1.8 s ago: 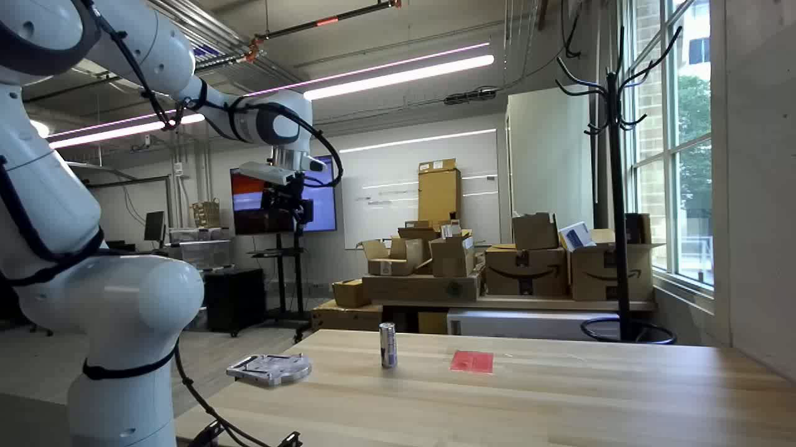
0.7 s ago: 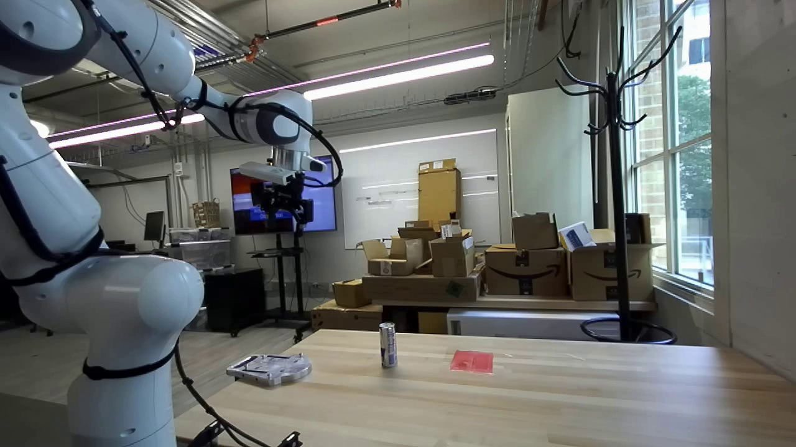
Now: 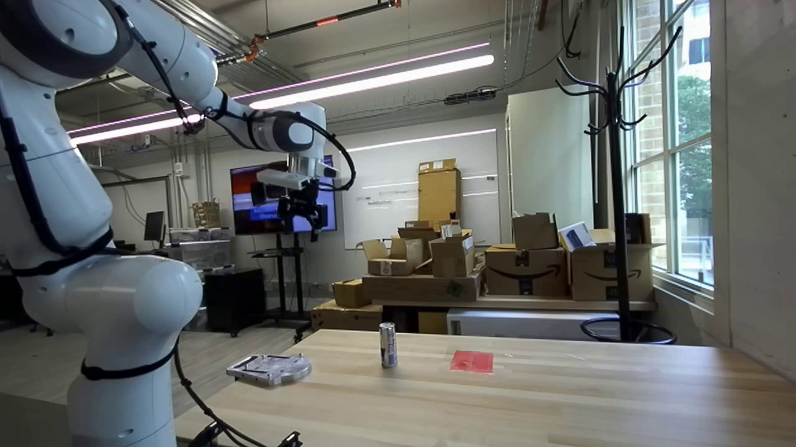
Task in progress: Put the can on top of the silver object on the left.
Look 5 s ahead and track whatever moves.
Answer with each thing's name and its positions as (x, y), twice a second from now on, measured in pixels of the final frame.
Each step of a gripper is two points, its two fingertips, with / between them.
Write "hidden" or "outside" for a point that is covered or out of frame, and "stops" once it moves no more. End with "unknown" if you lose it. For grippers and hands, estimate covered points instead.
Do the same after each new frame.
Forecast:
slim silver can: (388, 345) (388, 345) (388, 345) (388, 345) (388, 345) (388, 345) (388, 345) (388, 345) (388, 345) (388, 345) (374, 338)
gripper: (315, 242)/(289, 236) (338, 247)/(313, 244) (363, 262)/(340, 260) (388, 285)/(366, 282) (396, 297)/(374, 293) (394, 305)/(373, 302) (396, 319)/(375, 316) (396, 329)/(375, 325) (398, 334)/(376, 331) (395, 338)/(379, 336) (394, 338)/(380, 336)

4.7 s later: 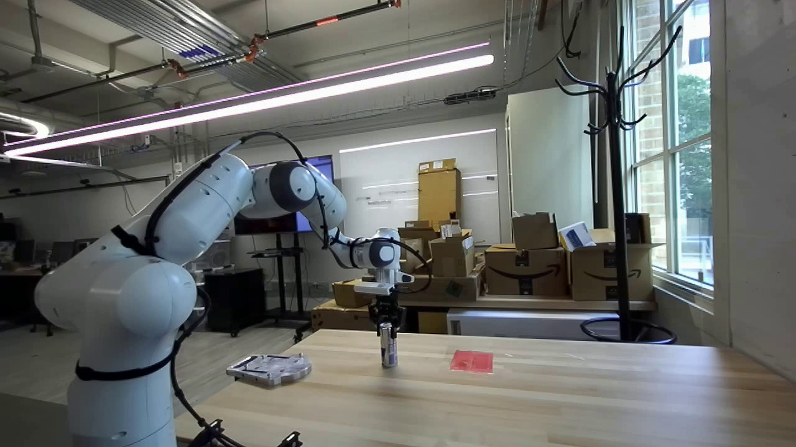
slim silver can: (388, 345) (362, 331) (336, 317) (306, 309) (275, 323) (267, 330) (270, 335) (273, 343) stops
gripper: (394, 338)/(381, 337) (392, 330)/(379, 328) (366, 301)/(353, 300) (312, 300)/(296, 300) (282, 316)/(265, 316) (273, 322)/(256, 323) (278, 324)/(261, 325) (282, 334)/(265, 334) (284, 335)/(267, 335) (290, 332)/(264, 332) (291, 317)/(265, 317)

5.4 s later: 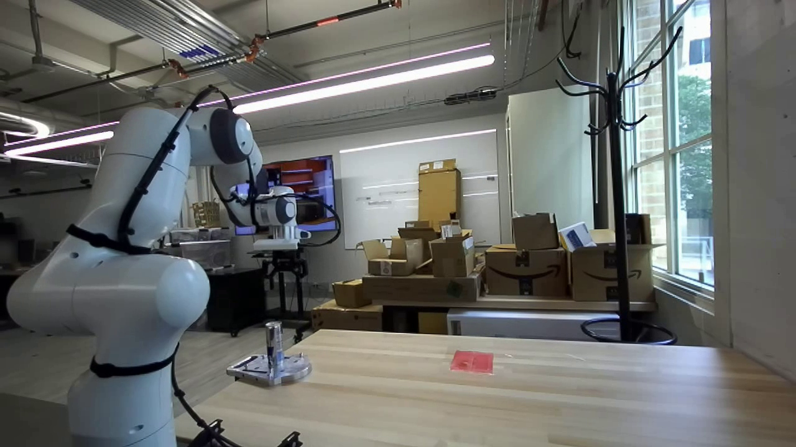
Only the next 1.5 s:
gripper: (299, 288)/(273, 290) (333, 283)/(308, 283) (345, 278)/(320, 277) (341, 280)/(316, 279)

